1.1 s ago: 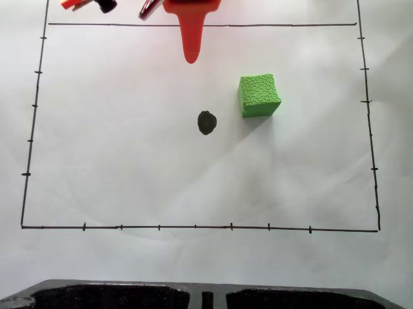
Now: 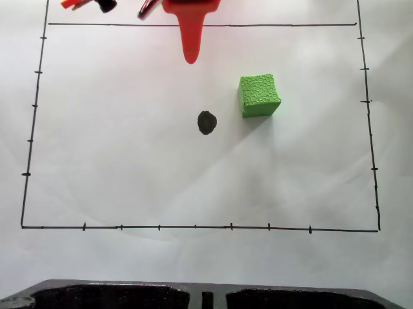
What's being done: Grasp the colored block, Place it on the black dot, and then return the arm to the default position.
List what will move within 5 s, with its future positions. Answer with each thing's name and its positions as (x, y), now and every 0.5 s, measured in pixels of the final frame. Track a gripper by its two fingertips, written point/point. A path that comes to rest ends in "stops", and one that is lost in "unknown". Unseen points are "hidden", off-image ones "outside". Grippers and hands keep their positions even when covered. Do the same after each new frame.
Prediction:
green foam block: (259, 96) (259, 96) (259, 96) (259, 96) (259, 96) (259, 96) (259, 96) (256, 99) (224, 108) (210, 116) (209, 117)
orange robot gripper: (190, 63)/(191, 60) (216, 80)/(215, 75) (241, 98)/(239, 91) (267, 115)/(263, 106) (262, 119)/(256, 85) (261, 127)/(255, 84) (260, 120)/(255, 86) (260, 118)/(254, 87) (225, 124)/(222, 95) (208, 132)/(208, 103) (208, 136)/(207, 104)

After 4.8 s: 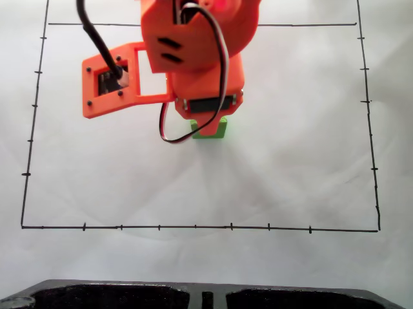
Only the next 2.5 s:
orange robot gripper: (208, 135)/(207, 106) (208, 138)/(206, 102) (219, 150)/(205, 98) (209, 88)/(192, 53) (187, 57)/(184, 48) (179, 73)/(180, 69)

